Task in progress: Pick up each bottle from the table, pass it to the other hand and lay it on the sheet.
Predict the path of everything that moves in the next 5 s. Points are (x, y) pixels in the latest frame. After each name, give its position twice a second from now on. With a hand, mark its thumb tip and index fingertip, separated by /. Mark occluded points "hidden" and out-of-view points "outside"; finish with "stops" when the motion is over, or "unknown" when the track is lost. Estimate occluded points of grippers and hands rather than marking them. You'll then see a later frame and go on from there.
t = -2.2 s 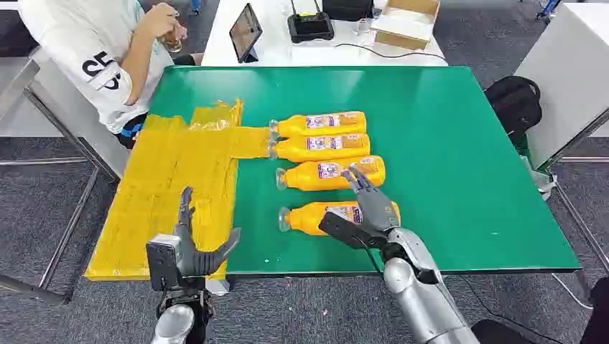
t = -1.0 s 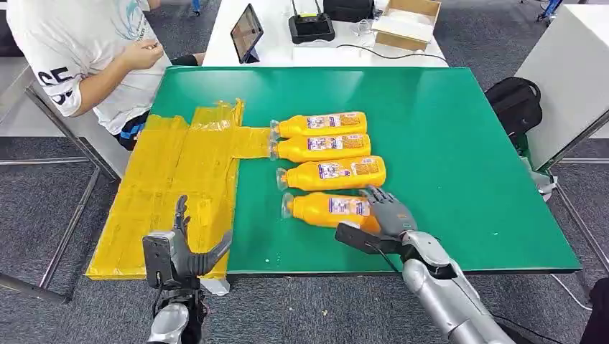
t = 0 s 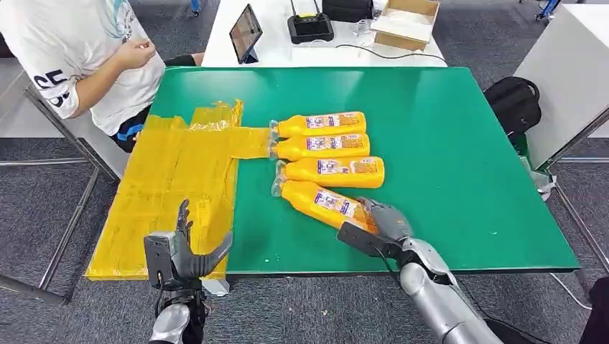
orange detergent bottle: (330, 206) (331, 166) (314, 185) (268, 214) (249, 227) (246, 227) (239, 222) (206, 194) (174, 166) (163, 177) (158, 200)
orange detergent bottle: (332, 172) (332, 172) (332, 172) (332, 172) (332, 172) (335, 177) (343, 189) (353, 221) stops
clear drink bottle: hidden hidden (143, 6) (132, 16) (134, 17) (148, 21) (167, 21) (175, 21) (168, 19) hidden hidden
white handheld device: hidden hidden hidden hidden hidden hidden hidden (598, 300) (559, 302) (546, 298) (541, 293)
left robot hand: (230, 234)/(187, 201) (254, 235)/(216, 192) (271, 234)/(236, 183) (276, 238)/(240, 185) (276, 240)/(257, 184) (271, 235)/(259, 193) (268, 228)/(248, 193) (237, 195)/(209, 166) (196, 178)/(156, 149) (187, 190)/(159, 161) (188, 211)/(179, 181)
right robot hand: (350, 226)/(360, 199) (347, 213)/(376, 167) (334, 232)/(359, 183) (295, 260)/(309, 208) (276, 270)/(288, 217) (270, 274)/(284, 219) (263, 282)/(279, 219) (279, 269)/(288, 201) (307, 254)/(303, 187) (316, 248)/(307, 180) (320, 245)/(308, 174)
human hand on the left: (147, 42)/(154, 47) (137, 48)/(143, 52) (135, 44)/(143, 47) (129, 17)/(142, 17) (133, 25)/(146, 22) (179, 67)/(192, 70) (280, 165)/(288, 179) (299, 205)/(306, 231) (218, 70)/(227, 77) (173, 31)/(184, 35) (143, 25)/(156, 31)
human hand on the right: outside outside (136, 7)/(155, 9) (130, 20)/(149, 25) (131, 22)/(151, 26) (142, 24)/(165, 28) (158, 21)/(182, 20) (165, 19)/(190, 19) (159, 18)/(184, 17) outside outside
second person's hand: outside outside outside outside outside outside outside (605, 298)/(590, 295) (575, 292)/(550, 282) (563, 286)/(537, 274) (559, 280)/(535, 269)

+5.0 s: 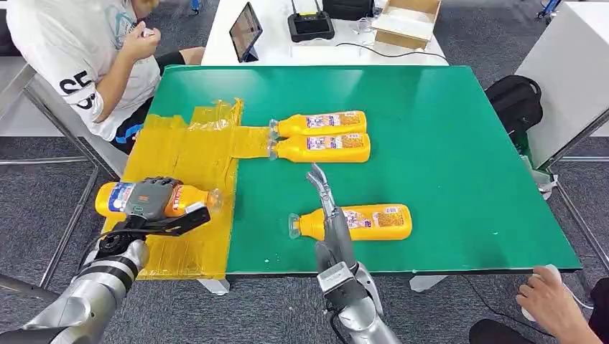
orange detergent bottle: (158, 200) (162, 200) (165, 200) (167, 200) (167, 200) (168, 199) (169, 198) (175, 165) (180, 132) (184, 112) (184, 112)
orange detergent bottle: (352, 222) (352, 222) (352, 222) (352, 222) (352, 222) (352, 222) (352, 222) (352, 219) (352, 217) (352, 212) (355, 209)
white handheld device: (541, 293) (556, 295) (571, 298) (580, 299) hidden hidden hidden hidden hidden hidden hidden
left robot hand: (188, 211)/(179, 181) (192, 208)/(180, 175) (196, 205)/(182, 169) (197, 201)/(178, 159) (196, 194)/(167, 143) (191, 190)/(142, 148) (186, 185)/(116, 152) (199, 194)/(138, 156) (213, 202)/(160, 161) (221, 205)/(172, 162) (222, 200)/(174, 160)
right robot hand: (320, 245)/(308, 174) (319, 244)/(307, 174) (318, 243)/(306, 175) (318, 240)/(309, 174) (320, 233)/(317, 171) (323, 243)/(324, 185) (325, 253)/(330, 199) (331, 240)/(337, 193) (337, 228)/(344, 187) (346, 219)/(351, 185) (357, 218)/(358, 189)
human hand on the left: (143, 25)/(156, 31) (141, 31)/(152, 36) (139, 36)/(149, 41) (134, 40)/(142, 42) (123, 42)/(129, 39) (125, 110)/(118, 124) (127, 179)/(108, 210) (111, 111)/(103, 129) (95, 43)/(98, 48) (88, 2)/(97, 0) (91, 3)/(99, 1)
second person's hand: (559, 280)/(535, 269) (574, 287)/(548, 273) (589, 293)/(560, 276) (599, 296)/(568, 278) outside outside outside outside outside outside outside

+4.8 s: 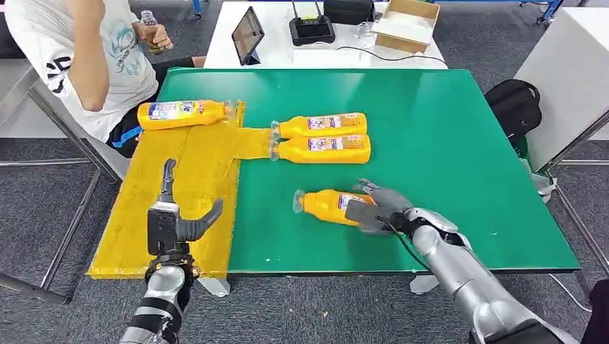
orange detergent bottle: (353, 208) (359, 211) (345, 190) (331, 169) (333, 175) (299, 192) (263, 205) (249, 211) (245, 205) (223, 197) (193, 195)
orange detergent bottle: (321, 148) (321, 148) (321, 148) (321, 148) (321, 148) (320, 172) (337, 211) (344, 226) stops
clear drink bottle: (151, 33) (149, 34) (151, 32) (153, 30) (159, 29) (171, 32) (177, 35) (174, 31) (165, 16) hidden hidden
left robot hand: (220, 201)/(171, 160) (225, 200)/(178, 161) (225, 202)/(177, 163) (225, 205)/(176, 165) (262, 217)/(237, 160) (278, 224)/(246, 171) (276, 223)/(255, 162) (275, 221)/(260, 172) (271, 211)/(255, 177) (247, 202)/(232, 172) (215, 203)/(206, 173)
right robot hand: (354, 217)/(355, 186) (363, 220)/(362, 193) (353, 212)/(360, 178) (344, 203)/(358, 163) (345, 207)/(364, 163) (311, 224)/(325, 181) (279, 241)/(289, 193) (264, 247)/(273, 198) (258, 254)/(272, 197) (266, 256)/(283, 186) (293, 244)/(302, 170)
human hand on the left: (91, 3)/(100, 1) (89, 3)/(98, 2) (99, 16)/(109, 18) (108, 29)/(121, 33) (253, 131)/(266, 121) (259, 163)/(257, 178) (270, 199)/(272, 216) (201, 123)/(208, 134) (142, 54)/(150, 59) (137, 53)/(144, 57) (132, 50)/(140, 54)
human hand on the right: (141, 28)/(158, 29) (139, 29)/(155, 30) (141, 28)/(157, 28) (143, 26)/(160, 25) (148, 25)/(166, 24) (161, 30)/(178, 28) (167, 33)/(185, 30) (163, 28)/(180, 24) (154, 15)/(169, 8) outside outside

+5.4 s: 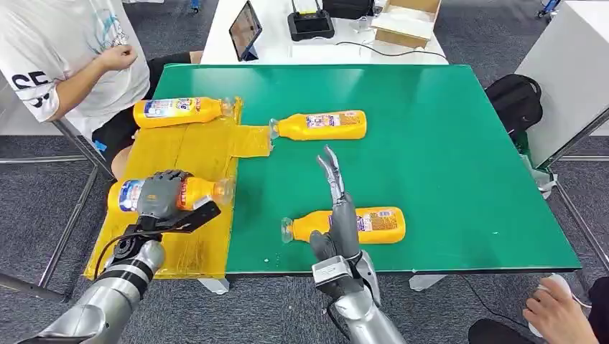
orange detergent bottle: (169, 194) (167, 197) (173, 197) (174, 198) (174, 198) (172, 184) (174, 142) (175, 132) stops
orange detergent bottle: (344, 226) (344, 226) (344, 226) (344, 226) (344, 226) (344, 226) (344, 226) (344, 222) (343, 217) (338, 214) (335, 164)
clear drink bottle: hidden hidden hidden hidden (150, 26) (154, 26) (154, 28) (151, 35) (146, 43) stops
left robot hand: (190, 204)/(186, 174) (188, 206)/(183, 176) (198, 201)/(182, 165) (205, 207)/(189, 163) (210, 213)/(195, 160) (196, 185)/(145, 143) (202, 191)/(144, 147) (212, 198)/(158, 153) (221, 203)/(171, 158) (223, 204)/(175, 159) (232, 207)/(187, 167)
right robot hand: (314, 234)/(318, 157) (312, 234)/(314, 156) (310, 232)/(311, 157) (311, 230)/(311, 158) (312, 229)/(312, 160) (306, 237)/(302, 176) (340, 236)/(338, 187) (355, 233)/(356, 193) (364, 229)/(368, 197) (362, 227)/(365, 199) (353, 205)/(377, 163)
human hand on the left: (128, 48)/(136, 52) (124, 46)/(131, 51) (124, 49)/(132, 54) (126, 107)/(121, 119) (127, 173)/(110, 198) (126, 160)/(118, 193) (132, 128)/(129, 157) (137, 82)/(138, 101) (140, 33)/(147, 40) (141, 34)/(150, 40) (135, 38)/(144, 45)
human hand on the right: outside outside outside outside (140, 22)/(157, 21) (143, 23)/(160, 21) (143, 25)/(161, 24) (142, 30)/(159, 30) (141, 35)/(157, 37) (140, 34)/(155, 33) (138, 32)/(154, 31)
second person's hand: (567, 295)/(541, 280) (567, 296)/(536, 279) (579, 299)/(546, 283) (594, 303)/(571, 296) (607, 308)/(597, 310) outside outside outside outside outside outside

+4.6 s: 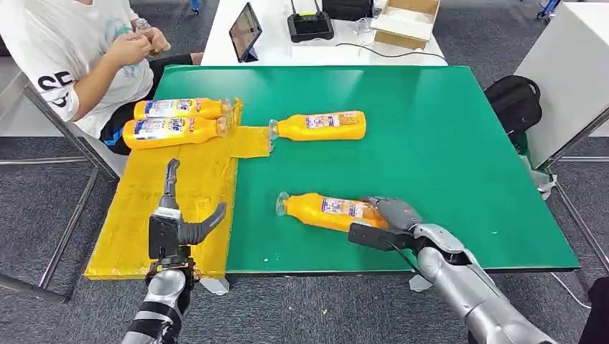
orange detergent bottle: (337, 213) (334, 152) (338, 163) (299, 185) (263, 206) (252, 215) (256, 216) (257, 214) (193, 165) (141, 149) (166, 177)
orange detergent bottle: (319, 125) (319, 125) (319, 125) (319, 125) (319, 125) (322, 126) (330, 144) (342, 225) (340, 230) stops
clear drink bottle: (147, 40) (146, 40) (145, 41) (145, 42) (147, 42) (155, 42) (166, 39) (173, 34) (170, 34) (158, 41) (141, 29)
white handheld device: hidden hidden hidden hidden hidden hidden hidden hidden hidden (574, 303) (553, 294)
left robot hand: (224, 204)/(175, 160) (234, 208)/(190, 168) (260, 214)/(231, 160) (270, 222)/(241, 162) (273, 229)/(254, 161) (275, 231)/(263, 170) (278, 228)/(268, 183) (279, 223)/(264, 183) (212, 164)/(187, 147) (171, 148)/(126, 141) (187, 189)/(178, 153)
right robot hand: (362, 227)/(364, 200) (351, 200)/(380, 154) (348, 213)/(382, 166) (317, 230)/(341, 182) (290, 248)/(304, 197) (281, 258)/(290, 205) (280, 262)/(291, 206) (266, 271)/(285, 200) (278, 261)/(284, 195) (304, 247)/(304, 181) (320, 240)/(321, 169)
human hand on the left: (141, 35)/(150, 42) (133, 39)/(143, 46) (133, 41)/(144, 47) (134, 41)/(145, 47) (188, 50)/(197, 57) (245, 83)/(250, 95) (290, 136)/(292, 154) (288, 206)/(290, 228) (285, 159)/(292, 178) (147, 4)/(156, 9) (138, 33)/(150, 39)
human hand on the right: (140, 33)/(155, 31) (138, 31)/(154, 30) (138, 31)/(154, 31) (137, 32)/(153, 31) (138, 36)/(155, 35) (145, 36)/(163, 36) (156, 35)/(174, 33) (164, 31)/(182, 29) (160, 30)/(178, 28) (152, 36)/(167, 36) (133, 19)/(152, 16)
second person's hand: outside outside outside outside outside outside outside outside outside (592, 293)/(562, 277) (570, 282)/(541, 269)

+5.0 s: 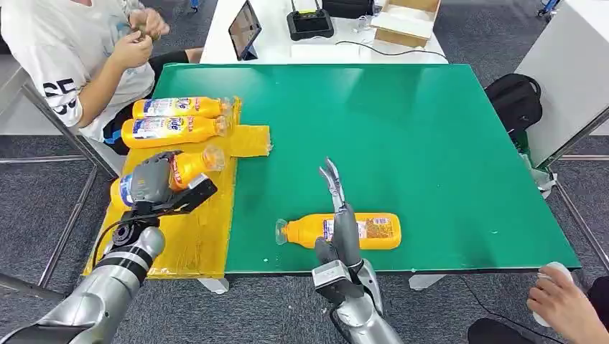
orange detergent bottle: (166, 177) (170, 185) (171, 191) stops
clear drink bottle: (141, 29) hidden hidden hidden hidden (143, 30) (144, 49) (147, 53) (145, 52) (150, 52) (154, 51)
white handheld device: (553, 294) (541, 299) (541, 302) (556, 300) (579, 294) (598, 290) hidden hidden hidden hidden hidden
left robot hand: (187, 189)/(178, 153) (190, 195)/(183, 162) (192, 197)/(185, 165) (198, 199)/(187, 161) (204, 197)/(191, 154) (203, 190)/(182, 148) (170, 165)/(119, 149) (170, 181)/(104, 158) (180, 188)/(116, 160) (189, 190)/(129, 160) (192, 189)/(135, 161)
right robot hand: (320, 240)/(321, 169) (317, 239)/(318, 168) (316, 237)/(315, 168) (316, 236)/(313, 169) (315, 235)/(312, 170) (310, 234)/(309, 172) (292, 235)/(304, 174) (313, 248)/(324, 200) (329, 249)/(335, 208) (335, 241)/(342, 197) (337, 232)/(340, 191)
human hand on the left: (138, 33)/(150, 39) (127, 44)/(138, 49) (126, 44)/(136, 50) (129, 43)/(138, 49) (129, 38)/(139, 45) (131, 34)/(141, 41) (138, 31)/(147, 40) (147, 30)/(155, 36) (139, 34)/(149, 42) (147, 31)/(154, 39) (146, 35)/(151, 46)
human hand on the right: (133, 19)/(152, 16) outside outside outside outside (135, 22)/(152, 19) (138, 45)/(152, 47) (142, 52)/(156, 53) (140, 48)/(155, 49) (145, 50)/(159, 50) (149, 47)/(164, 48)
second person's hand: (570, 282)/(541, 269) (557, 286)/(530, 274) (556, 289)/(527, 277) (569, 291)/(541, 275) (589, 293)/(563, 273) (604, 295)/(581, 271) outside outside outside outside outside

